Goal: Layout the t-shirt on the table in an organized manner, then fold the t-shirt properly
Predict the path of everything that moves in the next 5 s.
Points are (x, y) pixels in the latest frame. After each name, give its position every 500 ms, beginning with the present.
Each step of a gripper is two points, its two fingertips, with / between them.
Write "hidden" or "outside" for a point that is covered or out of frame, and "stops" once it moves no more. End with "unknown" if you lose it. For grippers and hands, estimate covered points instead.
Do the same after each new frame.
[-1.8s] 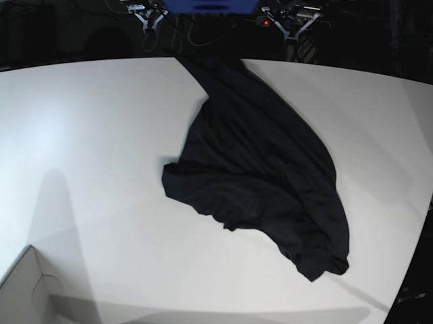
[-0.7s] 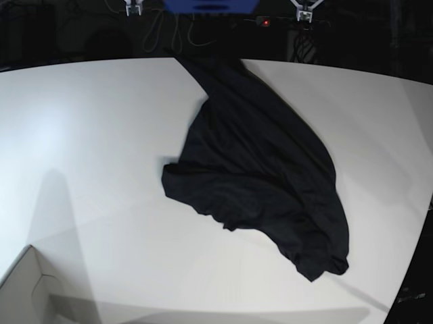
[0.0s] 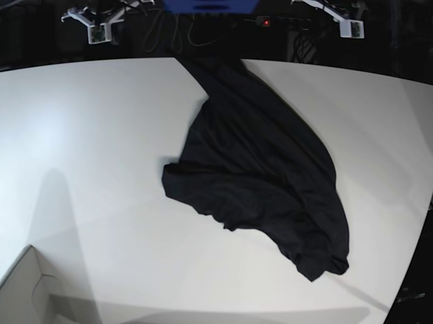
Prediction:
black long-sleeved t-shirt: (262, 166) (262, 166) (262, 166) (262, 166) (262, 166) (269, 167) (283, 166) (296, 164) (298, 162) (299, 161) (287, 169)
robot's left gripper: (315, 37)/(314, 37) (338, 64)/(338, 64) (343, 129)/(331, 131) (339, 148)/(330, 152) (321, 157)/(311, 160) (348, 148)/(348, 148) (403, 168)/(403, 168) (416, 166)/(416, 167) (411, 138)/(410, 138) (405, 126)/(405, 126) (407, 144)/(407, 145)
robot's right gripper: (118, 40)/(117, 40) (80, 101)/(79, 101) (106, 136)/(96, 137) (121, 152)/(104, 152) (122, 149)/(105, 150) (122, 150)/(105, 151) (137, 150)/(120, 152) (151, 183)/(134, 185) (252, 222)/(236, 230) (273, 186)/(259, 197) (230, 206)/(228, 206)

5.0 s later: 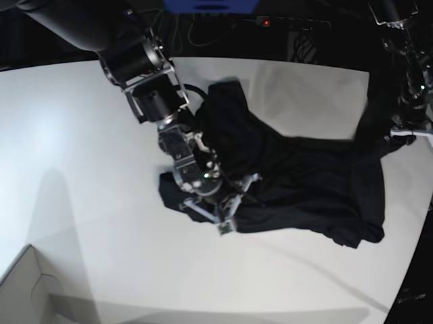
black long-sleeved t-shirt: (287, 169) (239, 180) (224, 177) (221, 177) (220, 179) (219, 180) (219, 180) (219, 180) (218, 179) (216, 178) (214, 179)
robot's left gripper: (407, 144)/(407, 145) (403, 172)/(402, 173) (390, 166)/(390, 166) (297, 183)/(297, 183) (302, 165)/(302, 165) (312, 162)/(312, 162) (312, 159)/(312, 159) (312, 157)/(312, 158) (312, 156)/(312, 157) (323, 156)/(323, 156) (323, 160)/(323, 160)
robot's right gripper: (230, 206)/(228, 206) (131, 211)/(129, 211) (133, 223)/(128, 222) (154, 225)/(137, 225) (216, 214)/(196, 224) (229, 206)/(209, 219) (227, 216)/(207, 229) (224, 214)/(204, 226) (219, 213)/(210, 219) (165, 268)/(164, 268) (158, 289)/(157, 289)

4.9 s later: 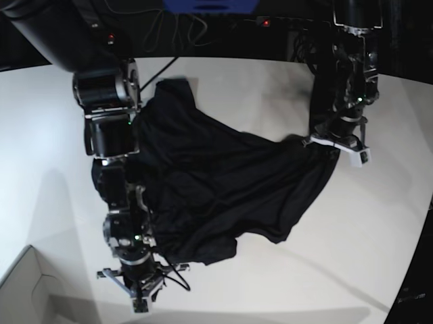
black long-sleeved t-shirt: (214, 179) (214, 179) (223, 180) (262, 183) (270, 185) (270, 185) (267, 186) (261, 192) (258, 196) stops
robot's left gripper: (323, 158)/(323, 158) (339, 190)/(339, 190) (299, 171)/(299, 171) (340, 204)/(340, 204) (342, 208)/(342, 208) (343, 204)/(343, 204) (353, 200)/(353, 200) (355, 199)/(354, 200) (357, 197)/(357, 197) (358, 195)/(357, 195) (327, 204)/(327, 204)
robot's right gripper: (152, 296)/(151, 296) (167, 250)/(166, 250) (150, 242)/(150, 242) (147, 199)/(147, 199) (195, 165)/(173, 173) (186, 148)/(166, 157) (144, 179)/(142, 179) (99, 230)/(97, 230) (114, 260)/(113, 261) (117, 244)/(97, 252) (128, 198)/(105, 208)

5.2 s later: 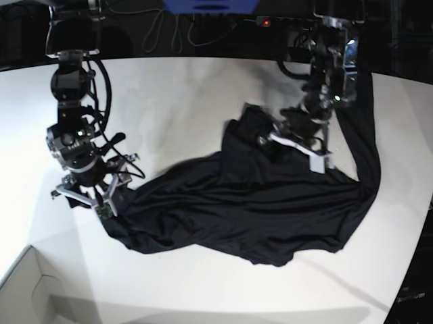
black long-sleeved t-shirt: (258, 197) (258, 197) (261, 198) (261, 197) (261, 197) (257, 192) (241, 174) (242, 173) (256, 182) (296, 187) (306, 188)
robot's left gripper: (277, 160)/(277, 160) (263, 125)/(262, 125) (317, 146)/(316, 146) (345, 159)/(345, 159) (341, 189)/(341, 189) (349, 195)/(349, 196) (357, 205)/(357, 205) (279, 166)/(279, 166) (310, 165)/(310, 165) (368, 183)/(368, 184) (363, 195)/(362, 195)
robot's right gripper: (121, 195)/(98, 205) (126, 187)/(103, 196) (135, 169)/(112, 179) (162, 160)/(140, 173) (212, 170)/(192, 185) (196, 144)/(178, 159) (145, 96)/(126, 112) (140, 175)/(117, 188) (154, 196)/(133, 208) (164, 191)/(144, 203) (211, 219)/(192, 234)

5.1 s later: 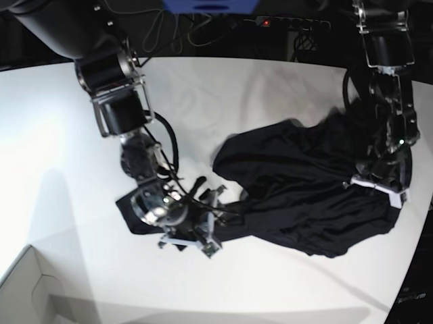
black long-sleeved t-shirt: (306, 188) (306, 188) (294, 185) (229, 181) (225, 180) (226, 185) (235, 191) (253, 185) (257, 183) (257, 182) (236, 187)
robot's left gripper: (362, 194)/(362, 194) (351, 154)/(350, 154) (352, 163)/(352, 163) (302, 209)/(302, 209) (214, 207)/(214, 207) (231, 160)/(231, 160) (335, 189)/(334, 189) (338, 193)/(338, 193) (335, 177)/(335, 177) (330, 167)/(330, 167) (328, 167)/(327, 167)
robot's right gripper: (220, 220)/(202, 236) (234, 208)/(217, 220) (183, 219)/(181, 220) (75, 217)/(73, 217) (64, 204)/(62, 204) (63, 209)/(61, 209) (122, 159)/(120, 160) (180, 141)/(168, 151) (195, 221)/(176, 235) (212, 221)/(195, 229) (171, 227)/(169, 227)

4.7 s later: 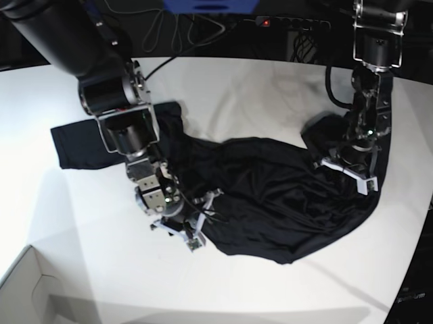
black long-sleeved t-shirt: (257, 182) (225, 189) (193, 195) (197, 183) (204, 170) (204, 169) (211, 159) (213, 155) stops
robot's left gripper: (330, 166)/(330, 167) (311, 172)/(311, 172) (290, 172)/(289, 172) (299, 163)/(299, 163) (313, 114)/(313, 114) (303, 167)/(303, 167) (355, 123)/(355, 123) (393, 137)/(392, 138) (351, 178)/(351, 178) (363, 206)/(363, 206) (364, 266)/(363, 266)
robot's right gripper: (210, 215)/(193, 223) (103, 224)/(102, 223) (47, 189)/(45, 188) (94, 152)/(93, 152) (85, 159)/(83, 159) (84, 161)/(83, 161) (85, 161)/(83, 161) (88, 165)/(87, 165) (89, 162)/(87, 162) (87, 161)/(86, 161) (84, 160)/(83, 160)

